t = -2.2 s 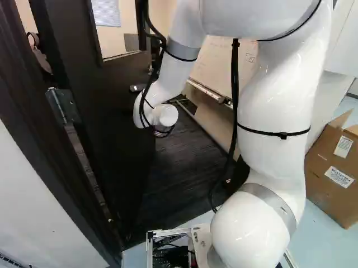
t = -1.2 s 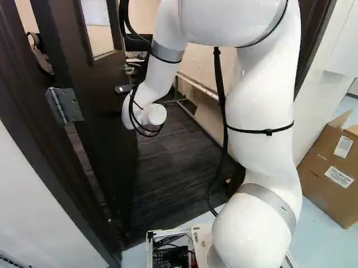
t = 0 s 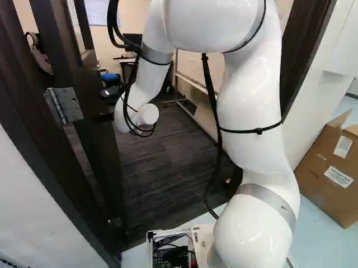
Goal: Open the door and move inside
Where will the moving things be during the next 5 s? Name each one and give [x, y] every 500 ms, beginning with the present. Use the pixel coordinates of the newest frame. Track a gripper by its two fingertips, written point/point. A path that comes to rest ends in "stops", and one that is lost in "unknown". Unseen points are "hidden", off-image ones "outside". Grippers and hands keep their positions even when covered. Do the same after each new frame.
dark door with window: [80, 99] [74, 98] stops
robot's right gripper: [100, 116]/[122, 106] [96, 116]/[118, 106] [98, 116]/[120, 106] [107, 115]/[129, 106] [116, 115]/[138, 106] [120, 114]/[142, 106] [132, 113]/[153, 106] [150, 113]/[172, 107] [169, 116]/[192, 112] [181, 119]/[204, 118] [185, 121]/[209, 120]

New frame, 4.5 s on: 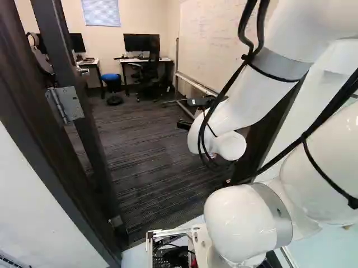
dark door with window: [73, 98] [73, 98] [72, 99] [68, 103] [64, 107] [63, 111] [63, 116] [63, 120] [59, 132] [55, 143] [52, 147]

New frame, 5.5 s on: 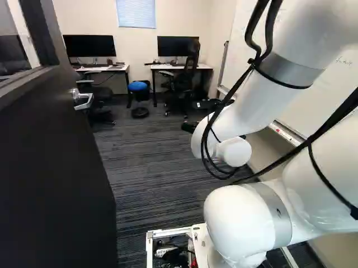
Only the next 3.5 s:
dark door with window: [49, 152] [46, 156] [44, 166] [39, 196] [32, 227] [19, 251] [6, 264] hidden

